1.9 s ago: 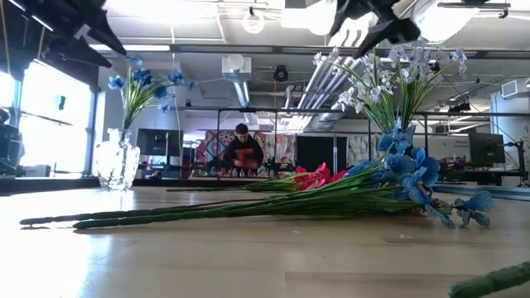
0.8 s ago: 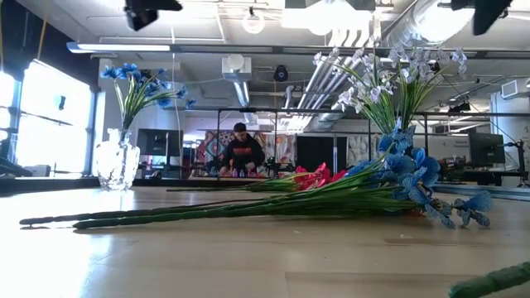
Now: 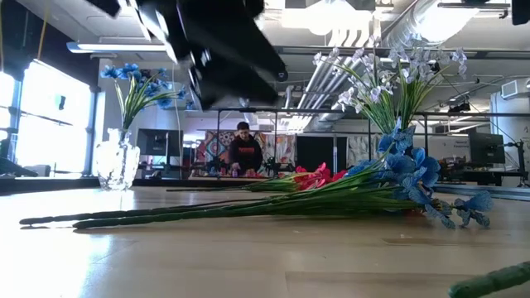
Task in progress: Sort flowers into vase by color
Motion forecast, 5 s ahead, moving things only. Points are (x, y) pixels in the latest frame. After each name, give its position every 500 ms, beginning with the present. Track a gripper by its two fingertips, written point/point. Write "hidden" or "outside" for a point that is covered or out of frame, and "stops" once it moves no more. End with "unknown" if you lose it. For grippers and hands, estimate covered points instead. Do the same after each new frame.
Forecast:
blue flower bunch: (340, 190) (336, 192) (346, 187) (349, 44) (302, 3) hidden hidden (301, 25) (307, 27) (293, 24) (235, 24)
robot's left gripper: (277, 97)/(281, 71) (276, 216)/(286, 210) (282, 213)/(283, 213) (318, 18)/(318, 17) outside outside outside (312, 9)/outside outside (306, 7)/(306, 6) (237, 8)/(237, 8)
robot's right gripper: outside/(526, 21) outside outside outside outside outside outside outside outside outside outside/(353, 12)

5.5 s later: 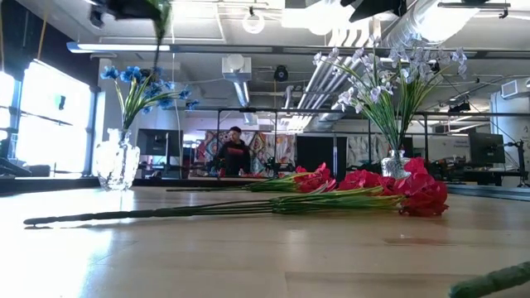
blue flower bunch: (160, 29) (143, 38) (127, 47) (113, 59) (110, 87) (110, 98) stops
robot's left gripper: (163, 16)/(163, 16) (119, 37)/(119, 37) (120, 48)/(120, 48) (117, 74)/(117, 74) (114, 82)/(126, 79) (101, 62)/(118, 58) (115, 32)/(127, 28) (151, 9)/(157, 2) outside outside outside
robot's right gripper: (343, 7)/(350, 23) (335, 2)/(342, 17) outside/(336, 14) outside/(335, 14) (328, 1)/(336, 19) (384, 48)/(396, 59) (420, 41)/(426, 57) outside/(485, 22) outside outside outside

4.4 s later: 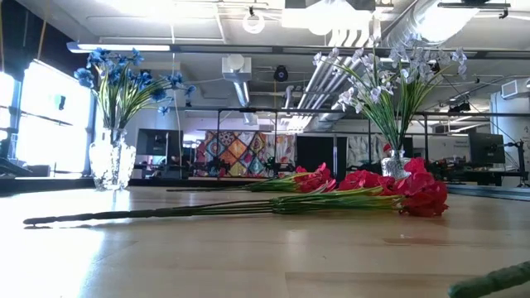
blue flower bunch: hidden hidden hidden hidden hidden (364, 3) (323, 13) (261, 27) hidden hidden hidden
thick green flower stem: (492, 281) (492, 281) (490, 276) (470, 265) stops
robot's left gripper: outside outside outside outside outside outside (284, 12)/(284, 13) (286, 28)/(286, 27) (293, 20)/(293, 20) outside outside

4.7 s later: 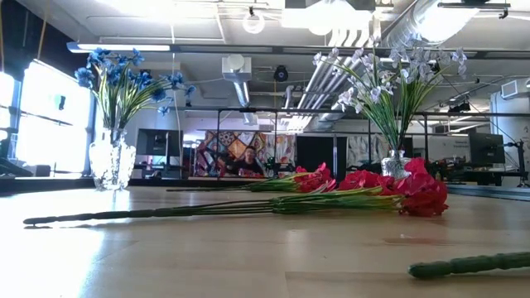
blue flower bunch: hidden hidden hidden hidden (307, 17) (239, 13) (163, 39) (129, 48) (118, 55) stops
robot's left gripper: outside outside outside outside outside outside (172, 29)/(172, 29) (135, 14)/(135, 14) (123, 23)/(123, 23) (125, 21)/(125, 21) (121, 26)/(121, 26)
robot's right gripper: outside outside outside outside outside (344, 20)/(351, 37) (337, 29)/(344, 45) (334, 32)/(342, 48) (334, 33)/(342, 48) (329, 27)/(336, 42) (321, 30)/(328, 45)

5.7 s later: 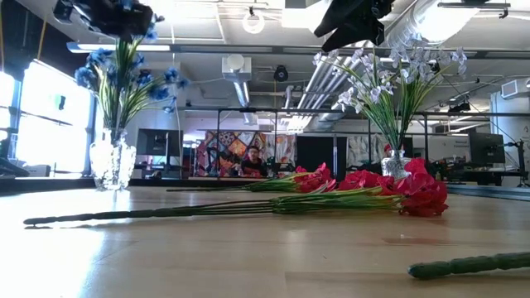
blue flower bunch: (123, 69) (124, 77) (124, 85) (124, 89) stops
robot's left gripper: (131, 39)/(131, 39) (138, 77)/(145, 77) (116, 75)/(132, 73) (120, 41)/(131, 33) outside (204, 23)/(206, 3) (241, 83)/(249, 70) (248, 144)/(257, 139) (246, 173)/(258, 171) (250, 184)/(259, 184) (247, 188)/(248, 189)
robot's right gripper: (317, 36)/(324, 50) (323, 40)/(329, 53) (327, 39)/(334, 54) (357, 67)/(370, 82) (411, 108)/(420, 119) (444, 116)/(451, 126) (493, 106)/(500, 118) (494, 105)/(506, 115) (469, 108)/(486, 118) (470, 108)/(488, 118) (465, 109)/(483, 118)

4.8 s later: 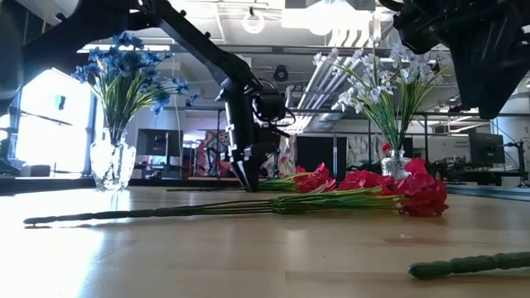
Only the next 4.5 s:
red flower bunch: (277, 181) (268, 159) (265, 86) hidden hidden hidden hidden hidden hidden (29, 29)
robot's left gripper: (246, 191)/(251, 192) (240, 169)/(240, 169) (248, 93)/(248, 93) (238, 1)/(238, 1) outside outside outside outside outside outside
robot's right gripper: (468, 108)/(486, 118) (472, 102)/(489, 114) (443, 72)/(451, 92) outside/(329, 8) outside/(336, 4) outside/(341, 12) outside outside outside outside

